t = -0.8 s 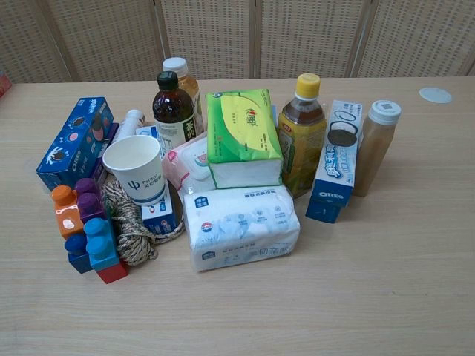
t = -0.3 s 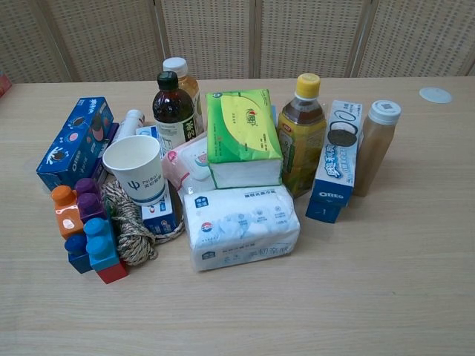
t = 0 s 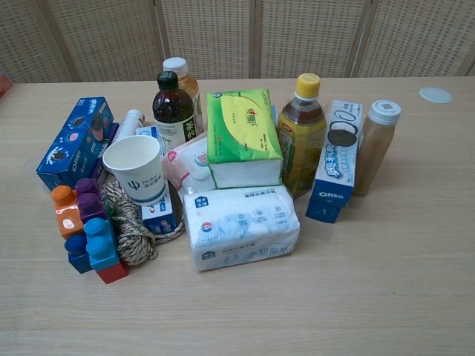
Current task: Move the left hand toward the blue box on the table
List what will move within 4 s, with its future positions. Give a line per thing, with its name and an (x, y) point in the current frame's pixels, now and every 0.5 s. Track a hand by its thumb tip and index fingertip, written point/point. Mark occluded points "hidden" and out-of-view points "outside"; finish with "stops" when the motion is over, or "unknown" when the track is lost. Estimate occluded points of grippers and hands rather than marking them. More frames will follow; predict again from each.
clear plastic cup: (43, 174) (43, 174) (43, 174) (43, 174) (43, 174) (43, 174) (38, 167) (15, 120) (0, 49)
five-fingered robot hand: outside outside (5, 183)/(17, 111) (21, 197)/(47, 127) (38, 205)/(60, 142) (45, 202)/(59, 153) (44, 188)/(52, 152) (34, 158)/(34, 127) outside

